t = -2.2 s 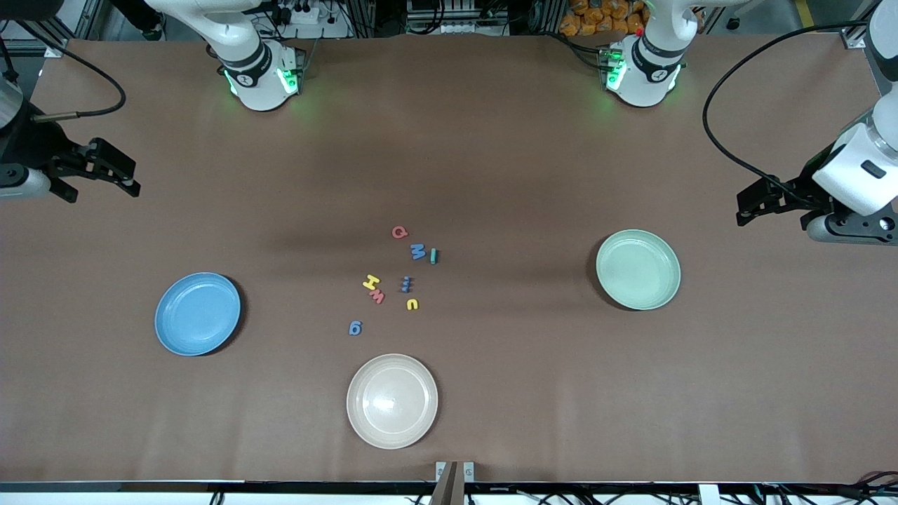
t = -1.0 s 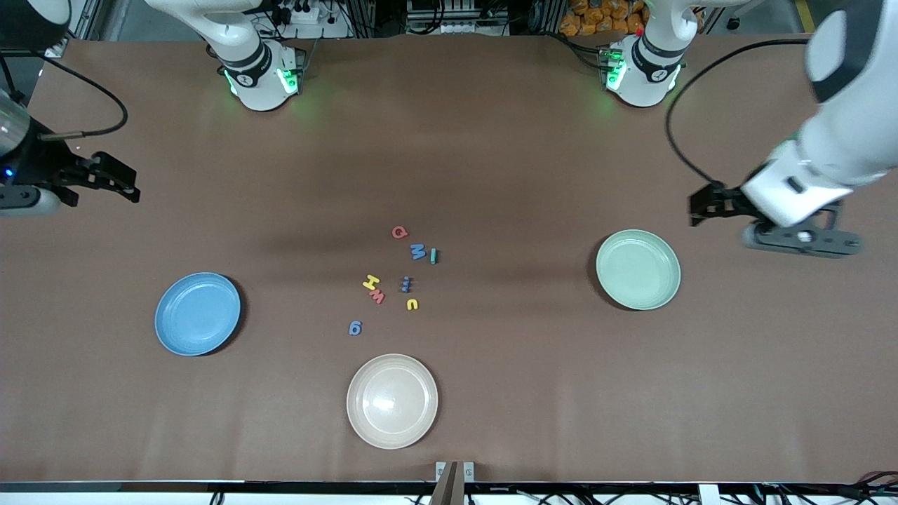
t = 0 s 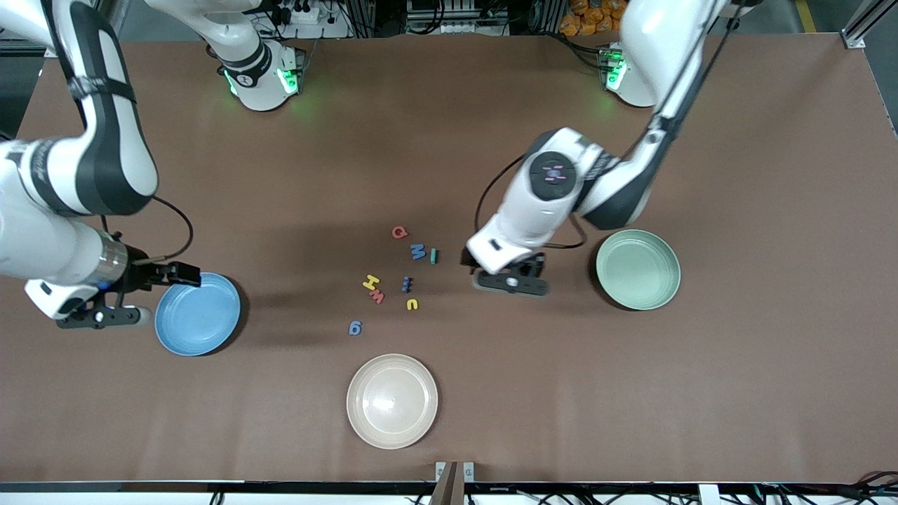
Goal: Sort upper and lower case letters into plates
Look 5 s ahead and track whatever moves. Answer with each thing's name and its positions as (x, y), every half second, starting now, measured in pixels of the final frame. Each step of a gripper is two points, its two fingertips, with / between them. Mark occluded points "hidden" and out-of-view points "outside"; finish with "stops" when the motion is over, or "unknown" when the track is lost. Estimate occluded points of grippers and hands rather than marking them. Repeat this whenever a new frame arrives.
robot's left gripper: (471, 272)/(513, 278) (437, 276)/(476, 281) (425, 270)/(462, 273) (421, 266)/(457, 267) (423, 266)/(451, 266) (422, 263)/(445, 262) (428, 259)/(444, 258) (431, 259)/(443, 258) (435, 259)/(439, 259) (469, 269)/(473, 269) (619, 275)/(623, 277)
robot's right gripper: (154, 287)/(199, 284) (190, 300)/(232, 295) (201, 302)/(243, 296) (198, 301)/(239, 296) (198, 300)/(239, 296) (198, 301)/(239, 296) (198, 301)/(239, 296) (199, 301)/(241, 296) (213, 300)/(254, 296) (232, 302)/(273, 298) (265, 301)/(305, 295)

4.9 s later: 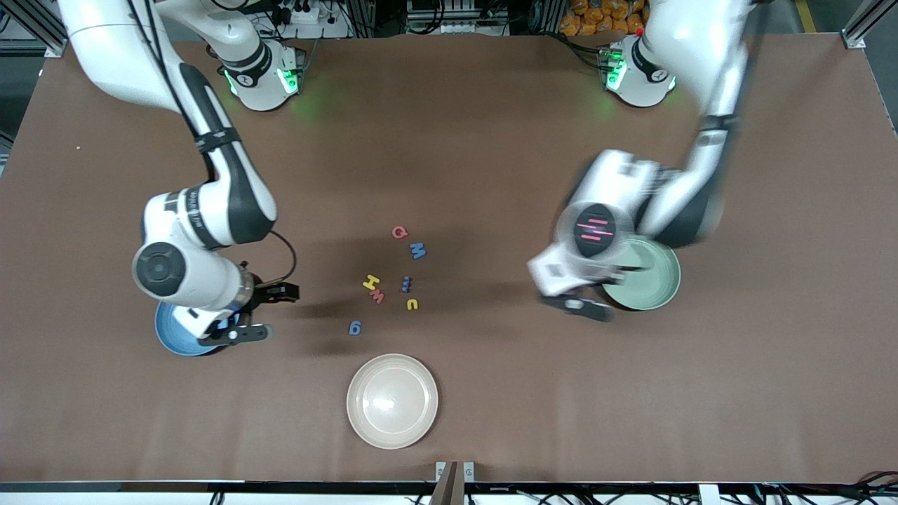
red letter w: (377, 296) (377, 296) (377, 296) (377, 296) hidden hidden hidden hidden hidden hidden (174, 317)
robot's left gripper: (581, 275)/(586, 276) (677, 266)/(681, 268) (638, 256)/(652, 260) (589, 257)/(626, 255) (552, 276)/(589, 267) (545, 287)/(581, 277) (545, 288)/(581, 278) (522, 291)/(559, 281) (461, 302)/(497, 296) (417, 291)/(455, 299) (392, 287)/(428, 303)
robot's right gripper: (253, 302)/(293, 297) (328, 295)/(366, 283) (359, 302)/(394, 285) (356, 308)/(387, 286) (359, 307)/(388, 285) (361, 307)/(388, 285) (370, 304)/(380, 296) (334, 329)/(344, 322) (230, 335)/(242, 330) (174, 320)/(190, 315) (156, 319)/(195, 308)

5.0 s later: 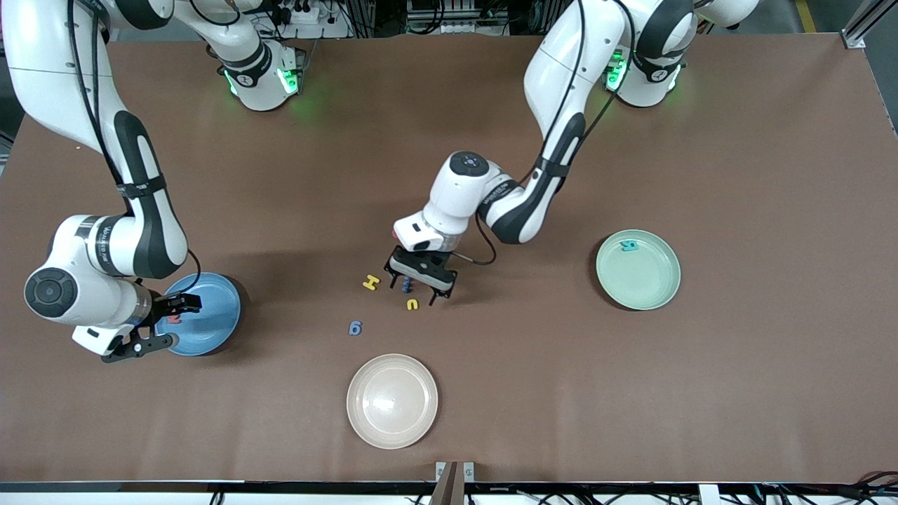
robot's left gripper: (393, 288)/(428, 303) (404, 260)/(441, 261) (405, 248)/(439, 237) (397, 254)/(428, 237) (400, 261)/(429, 244) (409, 257)/(438, 240) (411, 257)/(435, 242) (412, 256)/(431, 245) (414, 254)/(427, 247) (415, 254)/(428, 247) (423, 255)/(434, 248)
robot's right gripper: (156, 319)/(195, 308) (156, 320)/(196, 309) (156, 320)/(197, 309) (157, 320)/(197, 309) (158, 320)/(198, 309) (158, 320)/(198, 309) (158, 320)/(198, 309) (158, 320)/(198, 309) (159, 320)/(199, 309) (176, 320)/(217, 311) (223, 316)/(262, 313)

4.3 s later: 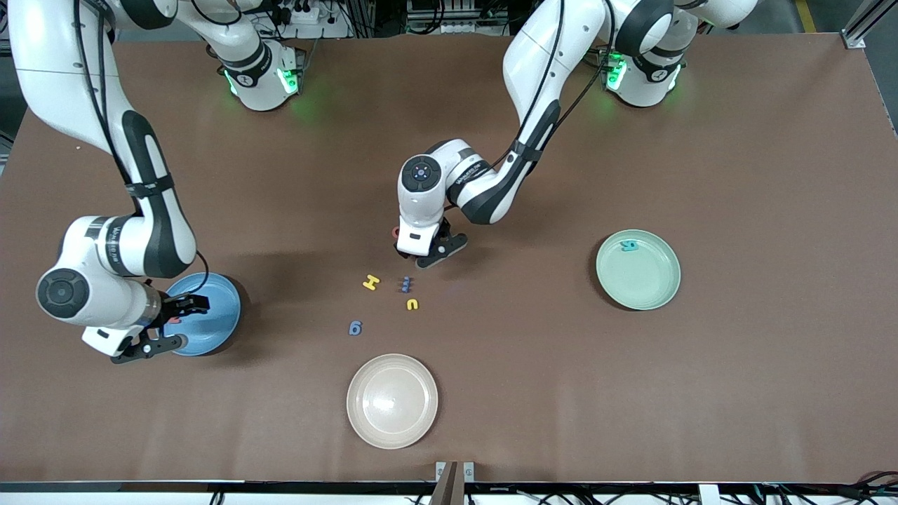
robot's left gripper: (414, 254)/(427, 247) (421, 254)/(432, 247) (425, 255)/(437, 248) (454, 256)/(467, 249) (519, 264)/(533, 259) (602, 273)/(617, 272) (630, 278)/(645, 278) (617, 276)/(653, 276) (610, 277)/(649, 277) (602, 281)/(641, 279) (563, 289)/(599, 281)
robot's right gripper: (164, 320)/(204, 310) (200, 318)/(240, 313) (245, 316)/(283, 313) (292, 309)/(329, 309) (355, 302)/(392, 306) (374, 308)/(411, 312) (389, 307)/(425, 306) (392, 304)/(428, 303) (394, 302)/(430, 300) (397, 301)/(431, 299) (411, 303)/(424, 302)

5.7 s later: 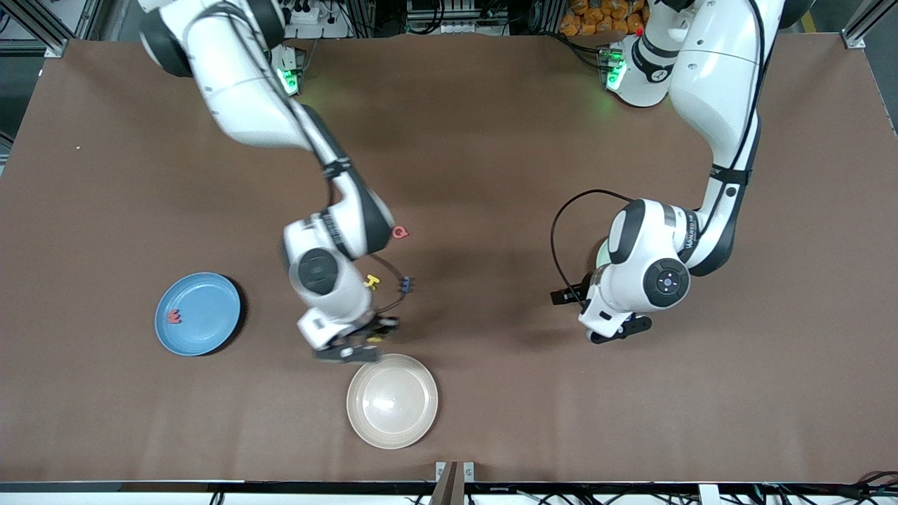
yellow letter u: (375, 337) hidden hidden hidden (212, 335) stops
robot's left gripper: (558, 296)/(593, 286) (482, 285)/(518, 278) (427, 257)/(463, 253) (408, 226)/(443, 231) (396, 229)/(426, 245) (387, 230)/(416, 246) (382, 227)/(413, 243) (373, 213)/(405, 226) (379, 213)/(409, 227) (388, 217)/(407, 226) (390, 218)/(407, 225)
robot's right gripper: (369, 333)/(380, 334) (257, 344)/(267, 348) (213, 330)/(223, 334) (206, 324)/(218, 328) (186, 313)/(223, 321) (182, 312)/(220, 320) (170, 308)/(208, 317) stops

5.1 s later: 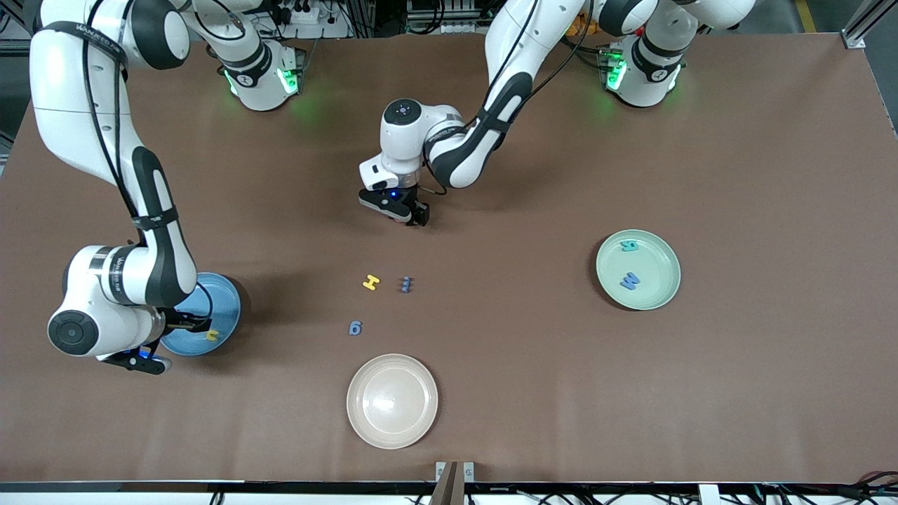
robot's left gripper: (390, 218)/(407, 225) (391, 218)/(407, 225) (391, 218)/(406, 224) (393, 218)/(407, 224) (398, 218)/(412, 223) (399, 219)/(413, 223) (402, 222)/(415, 226) (414, 218)/(427, 223) (492, 236)/(507, 243) (599, 257)/(611, 267) (624, 260)/(637, 271)
robot's right gripper: (167, 309)/(205, 319) (167, 309)/(205, 319) (167, 310)/(205, 320) (167, 310)/(205, 320) (167, 310)/(205, 320) (167, 311)/(205, 320) (166, 311)/(204, 320) (173, 312)/(211, 321) (241, 317)/(278, 321) (325, 301)/(362, 302) (378, 283)/(416, 282)

